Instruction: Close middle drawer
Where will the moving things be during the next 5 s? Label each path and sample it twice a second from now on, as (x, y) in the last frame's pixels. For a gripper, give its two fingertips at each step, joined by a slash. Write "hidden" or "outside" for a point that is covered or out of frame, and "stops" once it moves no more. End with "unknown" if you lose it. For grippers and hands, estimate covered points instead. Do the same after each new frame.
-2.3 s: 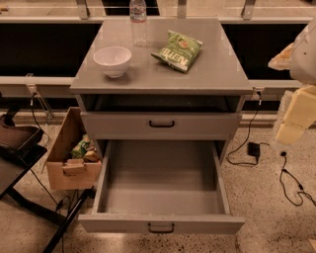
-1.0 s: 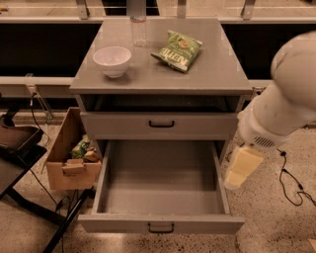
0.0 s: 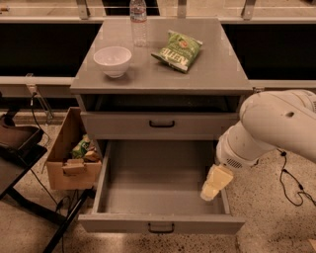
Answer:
gray drawer with black handle: (161, 186) (161, 186) (161, 186) (161, 186) (161, 186) (161, 186) (161, 186) (161, 186) (162, 185) (162, 182) (162, 178)
robot gripper: (220, 139)/(205, 198) (220, 151)/(206, 207) (222, 166)/(209, 219) (216, 188)/(208, 228) outside outside outside (186, 251)/(188, 251) (182, 248)/(184, 250) (177, 240)/(179, 244) (175, 230)/(177, 234)

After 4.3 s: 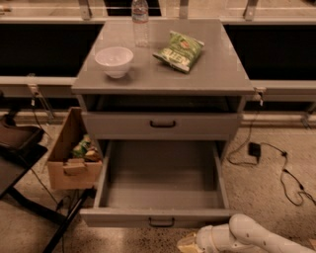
gray drawer with black handle: (162, 183) (162, 179) (162, 176) (162, 170) (162, 165) (162, 163) (162, 161) (162, 160) (162, 159) stops
robot gripper: (178, 243)/(179, 248) (176, 233)/(178, 238) (174, 224)/(176, 228) (177, 218)/(179, 222) (185, 194)/(188, 199) (185, 191)/(187, 196) (184, 189)/(187, 193) (184, 187)/(186, 191) (184, 187)/(186, 191) (185, 186)/(187, 191) (186, 183)/(186, 193)

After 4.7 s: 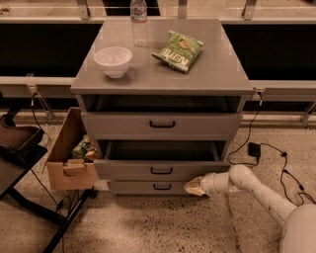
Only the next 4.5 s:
robot gripper: (185, 186)/(187, 191) (187, 182)/(185, 194) (189, 177)/(184, 198) (188, 177)/(182, 196) (183, 181)/(185, 184) (186, 177)/(187, 180) (186, 177)/(188, 180) (186, 178)/(188, 181) (202, 176)/(204, 179) (218, 181)/(219, 184)

